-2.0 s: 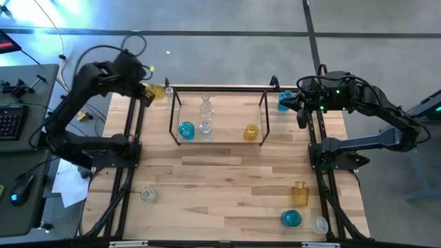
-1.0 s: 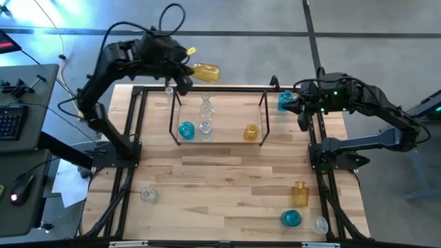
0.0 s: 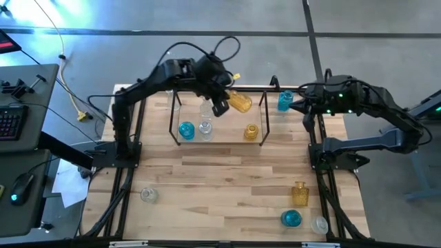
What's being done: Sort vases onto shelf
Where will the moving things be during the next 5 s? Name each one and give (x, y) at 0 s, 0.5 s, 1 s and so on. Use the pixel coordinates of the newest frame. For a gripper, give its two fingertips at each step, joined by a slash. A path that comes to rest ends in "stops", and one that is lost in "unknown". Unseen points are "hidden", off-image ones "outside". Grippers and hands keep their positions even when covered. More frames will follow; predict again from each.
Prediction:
tall amber glass vase: (238, 101) (236, 105) (234, 110) (232, 115) (229, 121) (228, 125) (230, 127) stops
robot's left gripper: (228, 97)/(228, 97) (232, 98)/(232, 98) (228, 104)/(228, 105) (226, 110)/(227, 110) (222, 115)/(222, 115) (223, 119)/(223, 119) (225, 122)/(225, 122) (226, 124)/(226, 124) (225, 121)/(226, 123) (227, 118)/(228, 124) (228, 117)/(229, 123)
robot's right gripper: (289, 106)/(289, 106) (307, 104)/(307, 104) stops

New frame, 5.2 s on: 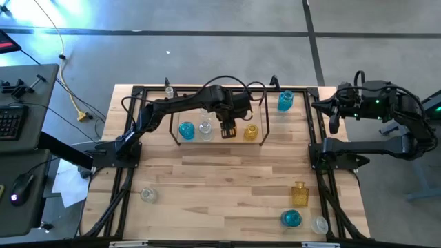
tall amber glass vase: (230, 128) (230, 127) (230, 127) (230, 127) (230, 126) (230, 126) (230, 125) (232, 124) (235, 122) (238, 120) (241, 120)
robot's left gripper: (229, 118)/(229, 124) (230, 113)/(231, 119) (230, 128)/(230, 128) (224, 131)/(224, 131) (224, 123)/(224, 123) (225, 123)/(225, 123) (226, 128)/(226, 128) (228, 126)/(228, 126) (229, 123)/(229, 123) (233, 119)/(233, 119) (237, 114)/(237, 114)

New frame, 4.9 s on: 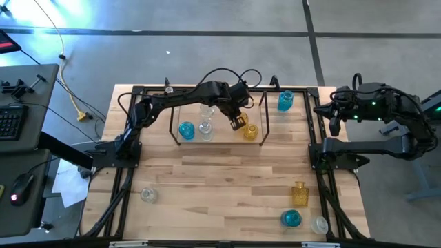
tall amber glass vase: (240, 120) (241, 121) (242, 121) (243, 121) (245, 121) (247, 121) (248, 121) (249, 121) (251, 120) stops
robot's left gripper: (237, 115)/(237, 115) (231, 120)/(231, 120) (233, 122)/(233, 122) (234, 120)/(234, 120) (239, 117)/(239, 117) (237, 117)/(237, 117) (237, 122)/(237, 122) (243, 121)/(243, 121) (246, 119)/(246, 119) stops

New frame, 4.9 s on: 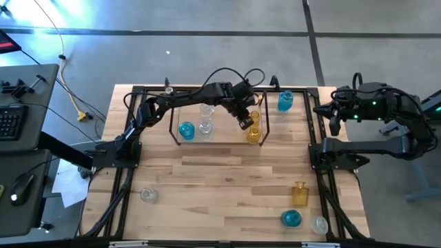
robot's left gripper: (248, 118)/(248, 118) (237, 121)/(237, 121) (239, 137)/(239, 137) (249, 153)/(249, 153) (252, 152)/(252, 152) (253, 146)/(253, 146) (252, 141)/(252, 141) (253, 138)/(253, 138) (248, 146)/(248, 146) (249, 130)/(249, 130) (197, 83)/(200, 88)

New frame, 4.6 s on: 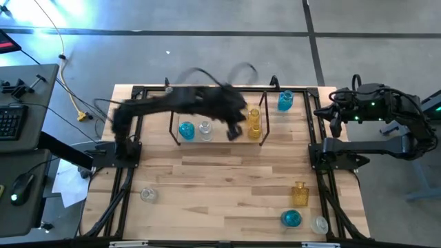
robot's left gripper: (246, 120)/(246, 120) (187, 80)/(190, 85) (171, 72)/(175, 77) (154, 62)/(160, 67) (137, 67)/(143, 72) (131, 65)/(137, 70) stops
robot's right gripper: (312, 113)/(312, 113) (312, 110)/(312, 110) (295, 102)/(295, 102) (286, 82)/(286, 82) (281, 86)/(282, 86) (280, 92)/(287, 88) (281, 96)/(288, 92) (280, 99)/(287, 95) (279, 101)/(286, 98) (284, 100)/(286, 99) (287, 102)/(287, 102)

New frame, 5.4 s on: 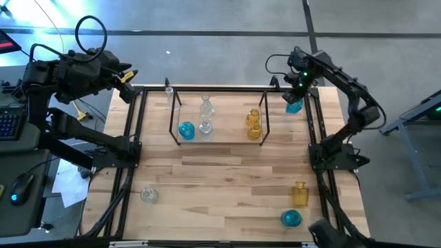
blue glass bottle vase: (295, 103) (278, 85) (262, 66) (235, 67) (195, 96) (194, 101) (200, 105) (228, 109) (223, 120) (216, 129) (211, 152)
robot's left gripper: (132, 66)/(137, 71) (132, 66)/(137, 71) (132, 66)/(137, 71) (132, 66)/(137, 71) (135, 69)/(139, 74) (142, 78)/(146, 83) (162, 88)/(165, 93) (171, 89)/(175, 94) (172, 101)/(175, 106) (170, 134)/(171, 140) (163, 139)/(165, 145)
robot's right gripper: (294, 102)/(294, 101) (305, 105)/(306, 104) (297, 69)/(297, 69) (233, 64)/(234, 64) (206, 94)/(207, 93) (197, 106)/(197, 105) (209, 105)/(209, 104) (234, 111)/(234, 110) (228, 119)/(228, 118) (220, 132)/(220, 131) (214, 162)/(214, 161)

